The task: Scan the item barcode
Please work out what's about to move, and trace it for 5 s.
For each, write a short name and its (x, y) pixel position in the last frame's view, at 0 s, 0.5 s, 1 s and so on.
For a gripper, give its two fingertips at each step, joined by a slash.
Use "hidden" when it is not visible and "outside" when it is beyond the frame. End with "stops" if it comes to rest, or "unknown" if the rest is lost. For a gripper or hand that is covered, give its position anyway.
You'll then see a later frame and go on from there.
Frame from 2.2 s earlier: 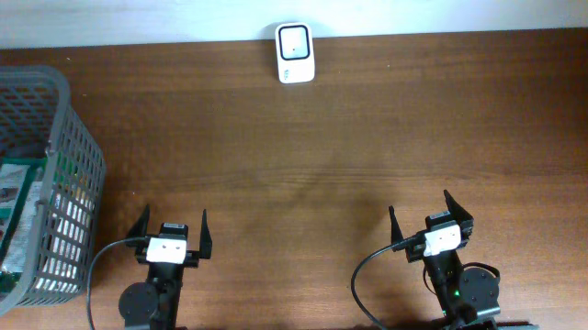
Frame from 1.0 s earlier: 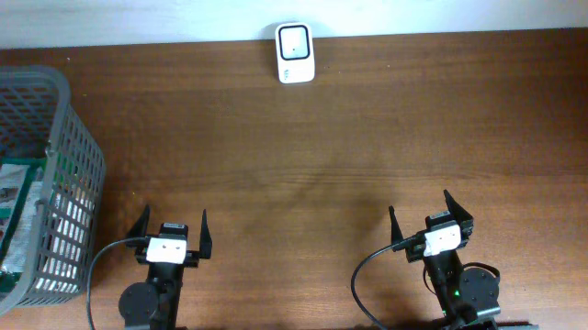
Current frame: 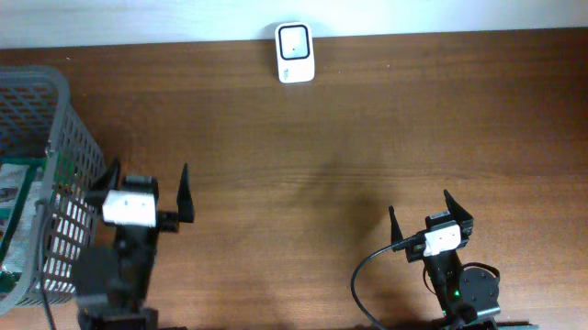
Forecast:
jar with green lid: hidden hidden hidden hidden hidden hidden hidden (178, 54) (333, 141) (360, 165) (363, 165)
robot's left gripper: (120, 157)/(182, 164) (135, 74)/(191, 85) outside (8, 159)/(44, 129) (43, 167)/(76, 144) (55, 172)/(77, 158) outside/(15, 93) (167, 40)/(196, 40) (334, 128)/(356, 138) (357, 151)/(384, 171) (186, 32)/(233, 36)

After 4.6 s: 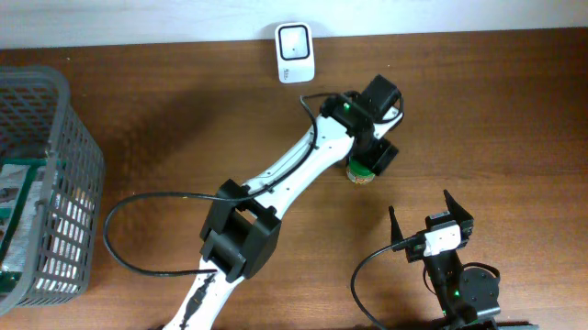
white tube with gold cap: hidden hidden hidden hidden hidden hidden (50, 141) (156, 151) (262, 161) (325, 167) (325, 167)
robot's left gripper: (357, 143)/(388, 164) (109, 47)/(156, 37) outside/(11, 140) (53, 208)/(82, 192) (73, 226)/(88, 219) (33, 189)/(38, 186) (63, 2)/(69, 1) (285, 124)/(289, 124) (312, 151)/(340, 150) (244, 56)/(283, 54) outside/(27, 80)

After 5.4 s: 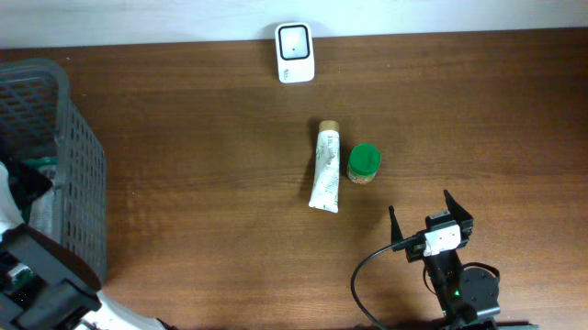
large green and white packet: (25, 225) (25, 225) (25, 225) (20, 201) (13, 88) (101, 28) (250, 123) (270, 177) stops
robot's left gripper: (6, 221)/(37, 195) (24, 226)/(64, 213) (18, 236)/(62, 219) (39, 226)/(39, 226) outside (115, 28)/(115, 28) (252, 127)/(252, 127) (257, 153)/(294, 141) (183, 79)/(232, 69) (3, 113)/(53, 78) outside/(33, 109)

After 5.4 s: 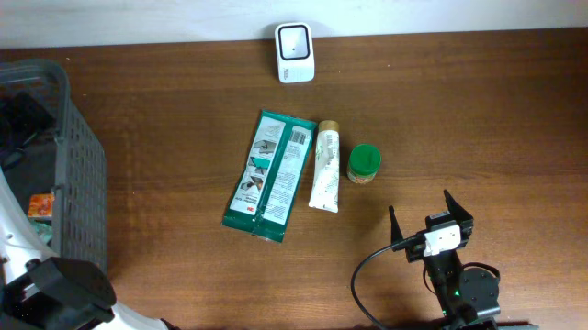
small orange tissue pack: (44, 205) (44, 205) (44, 205) (44, 205) hidden hidden (40, 194) (31, 64) (187, 109) (282, 148) (283, 166)
robot's left gripper: (4, 157)/(44, 120) (4, 159)/(45, 123) (7, 172)/(48, 136) outside/(11, 154) (23, 222)/(52, 189) (45, 224)/(67, 198) (35, 192)/(39, 187) (29, 69)/(30, 69) (259, 115)/(260, 115) (286, 139)/(301, 137) (197, 78)/(227, 74)

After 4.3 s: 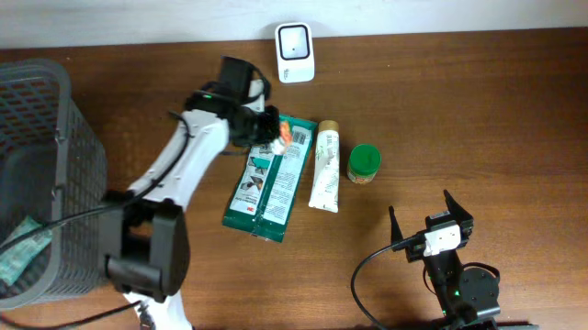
small orange tissue pack: (281, 137) (283, 166) stops
pale teal wipes pack: (22, 249) (22, 249) (22, 249) (22, 249) (22, 249) (22, 249) (93, 157) hidden (244, 160) stops
robot's left gripper: (275, 133)/(276, 133) (258, 135)/(279, 130) (2, 125)/(27, 101) (11, 223)/(32, 198) (23, 248)/(45, 228) (31, 243)/(35, 240) outside (229, 110)/(232, 110) (244, 149)/(261, 152) (206, 90)/(253, 93) (150, 87)/(196, 93)

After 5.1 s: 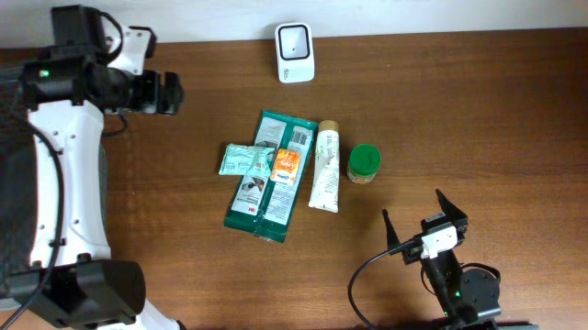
jar with green lid: (364, 163) (364, 163) (364, 163) (364, 163) (353, 164) (324, 166) (296, 168) (286, 138) hidden (302, 22) (294, 37)
robot's left gripper: (132, 89)/(180, 93) (113, 92)/(162, 94) stops
robot's right gripper: (386, 211)/(432, 192) (385, 209)/(431, 185) (363, 142)/(406, 129) (347, 145)/(384, 150) (344, 157)/(376, 153) (353, 164)/(376, 160) (303, 160)/(308, 151) (301, 135)/(300, 117) (299, 87)/(310, 69) (294, 44)/(293, 27) (284, 59)/(281, 42)

